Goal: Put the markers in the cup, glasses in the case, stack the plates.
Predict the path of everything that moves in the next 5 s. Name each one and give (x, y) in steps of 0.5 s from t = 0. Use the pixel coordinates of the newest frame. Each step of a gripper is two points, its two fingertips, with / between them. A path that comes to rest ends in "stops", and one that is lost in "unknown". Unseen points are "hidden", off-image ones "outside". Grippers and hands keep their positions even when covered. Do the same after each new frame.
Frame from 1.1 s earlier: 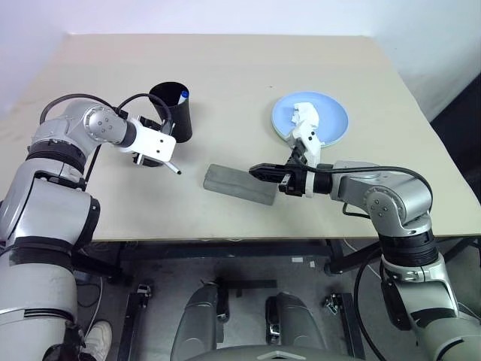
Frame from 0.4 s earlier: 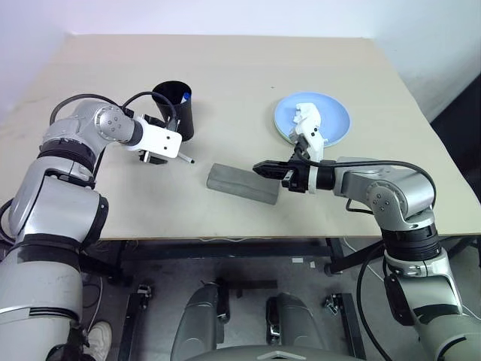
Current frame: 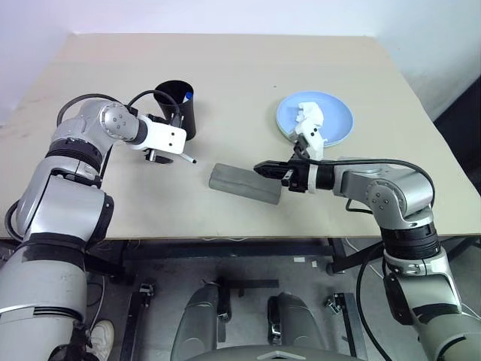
white marker with black cap: (177, 152) (180, 150) (168, 151) (166, 151) (164, 152) (162, 153) (165, 154) (165, 157) (166, 145) (172, 111) (178, 77)
left gripper: (172, 161)/(177, 150) (177, 159)/(180, 147) (173, 157)/(176, 144) (168, 156)/(171, 144) (165, 157)/(168, 148) (166, 161)/(168, 153) (170, 160)/(170, 153) (171, 160)/(172, 155) (172, 147)/(172, 141) (177, 109)/(175, 104) (182, 72)/(178, 67)
right gripper: (253, 168)/(255, 166) (253, 167)/(255, 165) (253, 167)/(255, 165) (256, 165)/(257, 163) (256, 163)/(257, 161) (256, 164)/(258, 162) (259, 165)/(261, 162) (263, 166)/(264, 164) (261, 166)/(263, 164) (254, 165)/(256, 162) (247, 163)/(249, 161)

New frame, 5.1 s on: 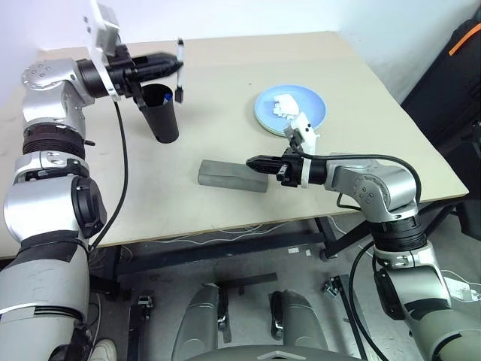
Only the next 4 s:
white marker with black cap: (180, 71) (157, 55) (142, 54) (138, 66) (150, 108) (156, 114) stops
left gripper: (183, 65)/(179, 59) (159, 45)/(154, 42) (142, 43)/(137, 42) (137, 47)/(129, 45) (146, 52)/(120, 44) (145, 51)/(111, 40) (125, 51)/(90, 36) (113, 85)/(79, 68) (109, 124)/(80, 109)
right gripper: (246, 163)/(247, 161) (240, 161)/(246, 151) (237, 160)/(247, 142) (239, 160)/(250, 143) (238, 160)/(250, 142) (237, 160)/(248, 143) (235, 161)/(246, 143) (233, 159)/(244, 141) (239, 155)/(250, 138)

